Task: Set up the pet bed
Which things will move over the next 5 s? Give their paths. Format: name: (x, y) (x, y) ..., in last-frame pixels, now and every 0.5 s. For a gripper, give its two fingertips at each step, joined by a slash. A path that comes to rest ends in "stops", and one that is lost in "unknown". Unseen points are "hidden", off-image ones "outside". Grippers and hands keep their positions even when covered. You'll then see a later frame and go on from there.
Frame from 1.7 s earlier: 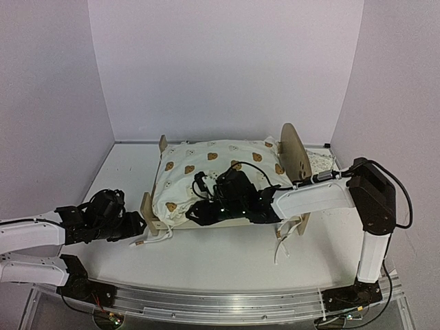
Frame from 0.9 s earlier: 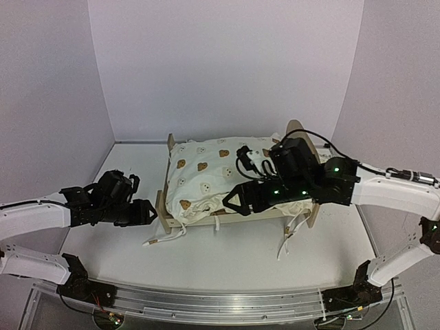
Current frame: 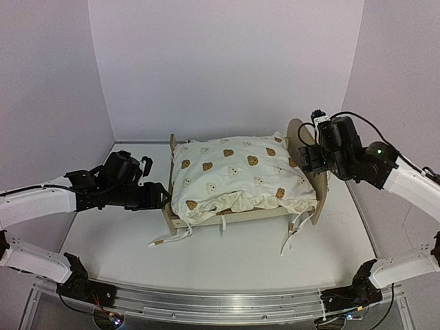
wooden pet bed frame: (245, 179) (234, 179) (222, 178) (214, 178) stops
bear-print cushion with ties: (241, 178) (230, 177) (220, 176) (211, 175) (210, 176) (209, 176) stops
robot's left gripper: (154, 201)/(170, 198) (156, 201)/(166, 200) (145, 193)/(154, 193) (127, 178)/(141, 176) (149, 146)/(170, 146) (223, 129)/(243, 145) (275, 196)/(279, 218) (278, 192)/(281, 208) (274, 196)/(277, 216) (274, 203)/(276, 211) (274, 196)/(274, 196)
robot's right gripper: (304, 153)/(334, 145) (313, 167)/(325, 166) (309, 171)/(313, 170) (285, 170)/(289, 170) (277, 166)/(296, 165) (306, 193)/(327, 192) (315, 207)/(335, 208) (314, 213)/(335, 212) (314, 214)/(335, 214) (313, 216)/(333, 215) (308, 220)/(325, 219)

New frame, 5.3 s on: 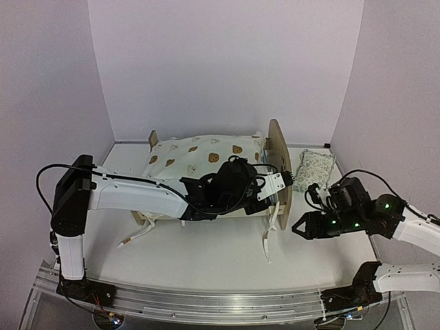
robot's left gripper: (271, 188)/(271, 188) (266, 186)/(266, 186) (261, 181)/(261, 181) (260, 182)/(260, 182) (259, 182)/(260, 182) (260, 182)/(260, 182) (263, 186)/(263, 187) (272, 189)/(272, 189) (271, 196)/(271, 196) (268, 198)/(268, 199) (265, 201)/(265, 201)
robot's right gripper: (293, 229)/(305, 229) (273, 223)/(285, 223) (264, 218)/(273, 218) (268, 215)/(268, 215) (273, 185)/(274, 185) (277, 164)/(277, 164) (279, 173)/(284, 171) (284, 183)/(297, 179) (297, 215)/(307, 213) (282, 227)/(292, 229) (273, 222)/(281, 225)

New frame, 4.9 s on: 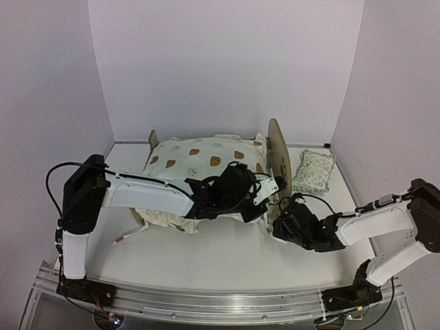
wooden pet bed frame: (210, 178) (209, 177) (209, 175) (204, 172) (199, 171) (197, 170) stops
bear-print cushion with ties: (204, 180) (202, 179) (203, 177) (198, 175) (193, 173) stops
robot's left gripper: (266, 200)/(266, 201) (264, 200)/(264, 200) (265, 196)/(265, 196) (264, 194)/(265, 195) (259, 192)/(259, 193) (253, 193)/(256, 197) (242, 191)/(252, 205) (236, 203)/(247, 216) (225, 227)/(234, 236) (234, 230)/(241, 236) (241, 229)/(241, 229)
robot's right gripper: (274, 223)/(282, 225) (271, 221)/(279, 225) (276, 213)/(285, 217) (266, 216)/(277, 221) (255, 219)/(265, 224) (252, 216)/(263, 220) (250, 214)/(261, 218) (261, 213)/(273, 215) (278, 218)/(289, 220) (283, 220)/(295, 222) (281, 226)/(293, 226)

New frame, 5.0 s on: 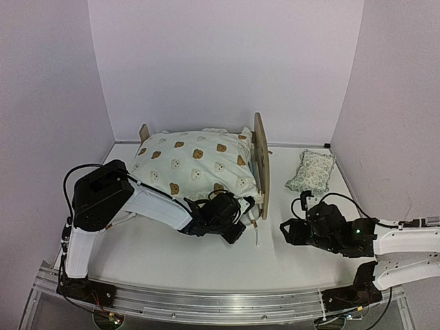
robot's left gripper: (241, 229)/(241, 229) (236, 234)/(236, 235) (229, 233)/(239, 241) (234, 224)/(244, 233) (243, 227)/(243, 227) (239, 242)/(239, 242) (237, 246)/(237, 246) (237, 246)/(237, 246) (242, 241)/(242, 241) (246, 235)/(246, 235) (251, 228)/(251, 228)
robot's right gripper: (281, 227)/(293, 227) (278, 232)/(290, 232) (270, 241)/(282, 241) (270, 236)/(281, 236) (271, 236)/(282, 236) (266, 247)/(277, 246) (260, 251)/(270, 250) (258, 246)/(260, 245) (263, 243)/(263, 243) (269, 239)/(269, 239) (269, 239)/(270, 239)

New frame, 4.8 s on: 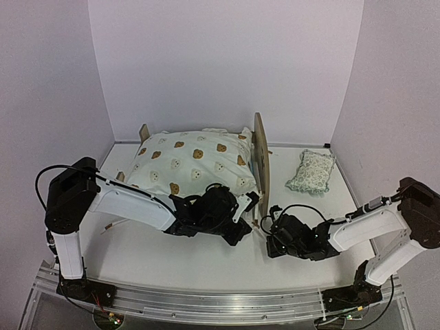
robot's right gripper: (269, 240)/(269, 240) (267, 239)/(268, 239) (266, 237)/(272, 235) (258, 240)/(265, 234) (253, 243)/(262, 230) (254, 236)/(264, 223) (251, 229)/(259, 219) (255, 223)/(262, 214) (250, 225)/(256, 218) (249, 224)/(255, 216) (252, 222)/(253, 222)

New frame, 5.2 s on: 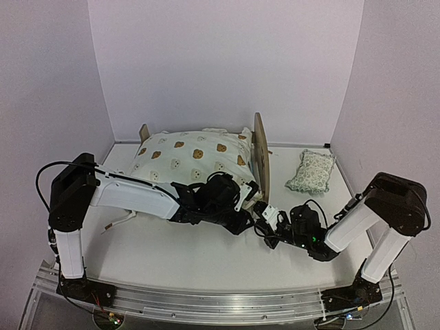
robot's left gripper: (247, 221)/(253, 224) (221, 205)/(236, 211) (226, 209)/(235, 212) (235, 217)/(241, 219) (243, 211)/(249, 213) (249, 210)/(254, 212) (253, 211)/(256, 214) (249, 211)/(256, 215) (248, 210)/(254, 215) (253, 207)/(258, 212) (257, 213)/(257, 214)
robot's right gripper: (253, 221)/(253, 221) (251, 220)/(251, 220) (260, 226)/(261, 225) (263, 224)/(263, 224) (261, 221)/(261, 221) (254, 223)/(254, 223) (252, 219)/(252, 219) (253, 221)/(253, 221) (253, 223)/(253, 223) stops

